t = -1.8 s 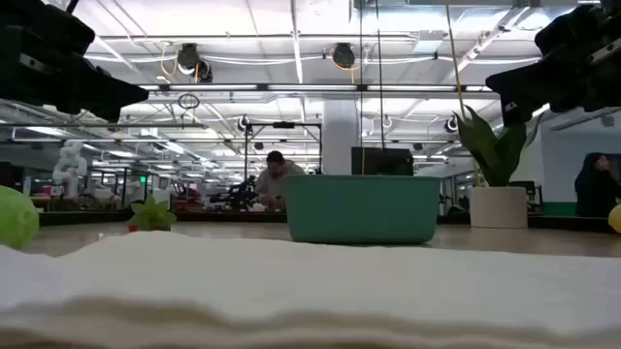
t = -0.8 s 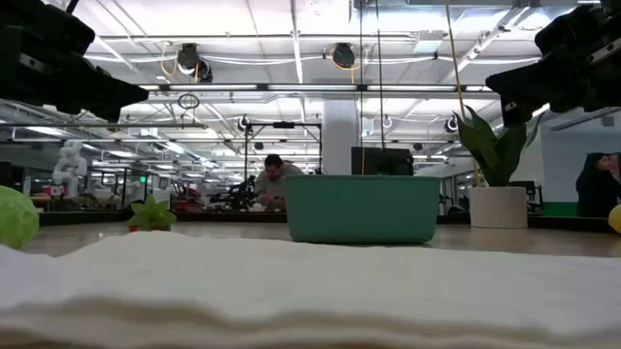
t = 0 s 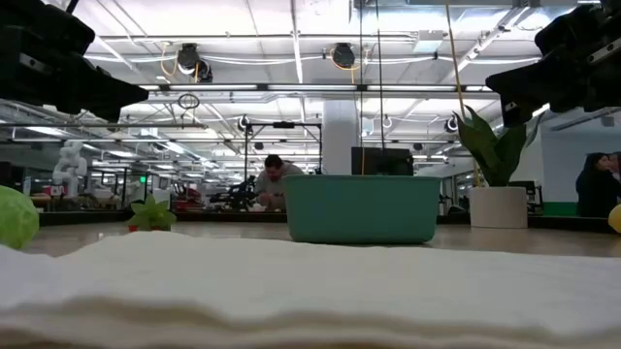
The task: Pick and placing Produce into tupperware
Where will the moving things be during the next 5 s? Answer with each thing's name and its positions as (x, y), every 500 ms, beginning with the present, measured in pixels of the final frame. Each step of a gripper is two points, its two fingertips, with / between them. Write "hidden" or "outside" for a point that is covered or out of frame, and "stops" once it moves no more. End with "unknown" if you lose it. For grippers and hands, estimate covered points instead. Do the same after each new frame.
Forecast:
robot's left gripper: (146, 97)/(144, 96) (146, 97)/(144, 96) (146, 97)/(144, 96) (148, 89)/(146, 87) (150, 71)/(148, 68) (153, 78)/(152, 76) stops
robot's right gripper: (487, 104)/(487, 104) (487, 104)/(487, 104) (487, 104)/(487, 104) (487, 104)/(487, 104) (487, 100)/(487, 100) (486, 87)/(486, 87) (486, 76)/(486, 76) (485, 73)/(485, 73) stops

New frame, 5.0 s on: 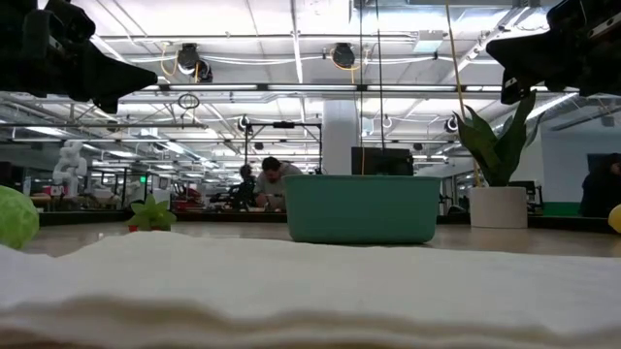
robot's right gripper: (486, 69)/(486, 69) (482, 72)/(482, 72) (471, 76)/(468, 83) (474, 75)/(474, 83) (487, 107)/(490, 118) (538, 157)/(537, 158) (595, 172)/(577, 167) (617, 168)/(586, 169) outside/(599, 173) outside/(597, 174) outside/(603, 178)

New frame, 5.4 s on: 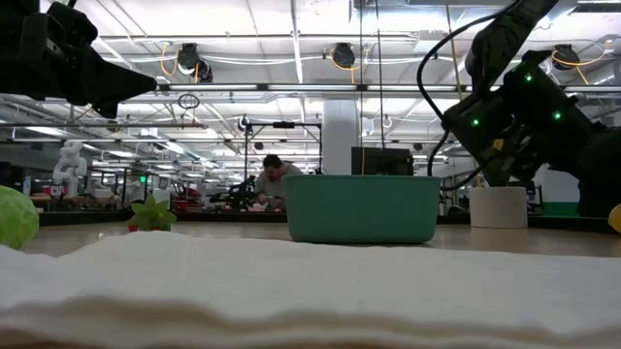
yellow lemon: (619, 219) (619, 219) (619, 219) (619, 219) (619, 220) (619, 219) (613, 216) (601, 211) (595, 211) (567, 209) (503, 190)
robot's right gripper: outside/(613, 192) outside outside outside outside outside outside (614, 218)/(598, 211) (610, 215)/(594, 210) (581, 219)/(569, 213) (506, 196)/(498, 195)

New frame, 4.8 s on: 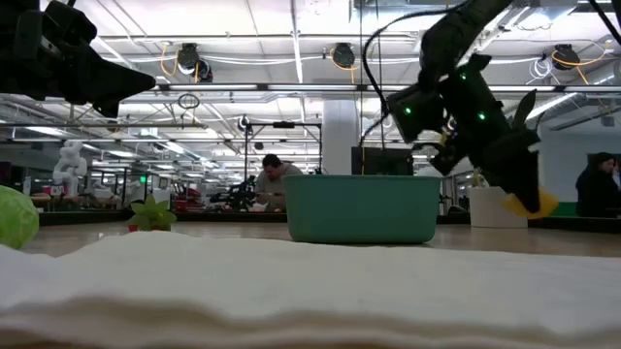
yellow lemon: (530, 202) (463, 174) (470, 142) (443, 106) (427, 111) (410, 117) (382, 110) (361, 111) (363, 121) (362, 128) (364, 147)
robot's right gripper: (535, 207)/(526, 204) (467, 178)/(460, 179) (470, 146)/(464, 151) (444, 109)/(439, 117) (442, 106)/(436, 115) (413, 116)/(409, 125) (378, 106)/(373, 118) (366, 119)/(360, 129) (367, 122)/(361, 133) (358, 122)/(351, 132) (366, 158)/(359, 165)

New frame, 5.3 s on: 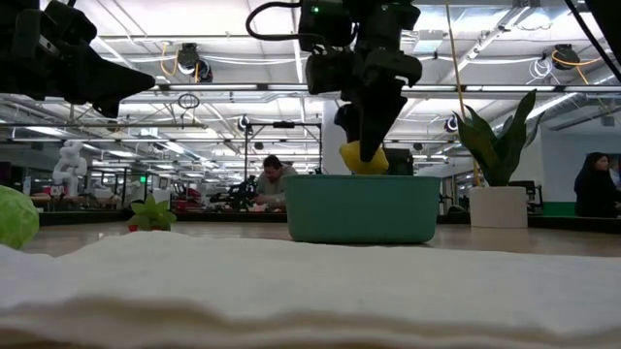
yellow lemon: (365, 158) (361, 156) (365, 169) (375, 191) hidden hidden hidden hidden hidden hidden hidden
robot's right gripper: (366, 161)/(357, 168) (365, 157)/(354, 164) (370, 176)/(358, 181) (374, 198)/(362, 201) (381, 206)/(366, 208) (380, 206)/(363, 207) (375, 205)/(361, 206) (384, 219)/(369, 218) (385, 223)/(370, 221) (387, 229)/(372, 226) (393, 233)/(374, 230)

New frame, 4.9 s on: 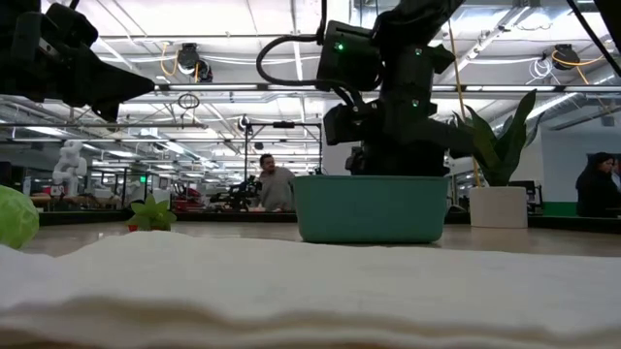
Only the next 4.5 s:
robot's right gripper: (393, 233)/(374, 230) (390, 229)/(372, 226) (385, 211)/(367, 210) (382, 192)/(365, 192) (377, 184)/(368, 184) (380, 182)/(379, 183) (387, 129)/(387, 129) (393, 75)/(393, 75) (406, 24)/(406, 24) outside

